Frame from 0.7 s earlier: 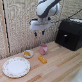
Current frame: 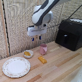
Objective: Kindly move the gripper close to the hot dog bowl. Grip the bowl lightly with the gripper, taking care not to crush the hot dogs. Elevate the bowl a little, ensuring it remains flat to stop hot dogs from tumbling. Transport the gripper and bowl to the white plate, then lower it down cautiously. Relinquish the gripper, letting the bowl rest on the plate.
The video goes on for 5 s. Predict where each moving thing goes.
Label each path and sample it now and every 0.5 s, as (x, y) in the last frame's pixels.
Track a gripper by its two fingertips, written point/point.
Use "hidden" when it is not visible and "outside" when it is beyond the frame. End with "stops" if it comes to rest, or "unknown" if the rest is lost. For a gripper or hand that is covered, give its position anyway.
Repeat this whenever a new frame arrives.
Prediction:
white bowl with hot dog: (28, 54) (28, 54) (28, 54) (29, 54) (29, 53) (29, 50) (29, 46) (24, 47) (19, 49) (16, 58) (16, 64)
gripper: (40, 39)/(34, 40) (39, 45)/(32, 46) (38, 49)/(32, 51) (38, 52)/(32, 53) (36, 52)/(34, 53) (34, 52)/(34, 52) (34, 44)/(34, 44) (31, 40)/(30, 40) (24, 45)/(24, 45) (21, 54)/(21, 54) (21, 61)/(20, 61)

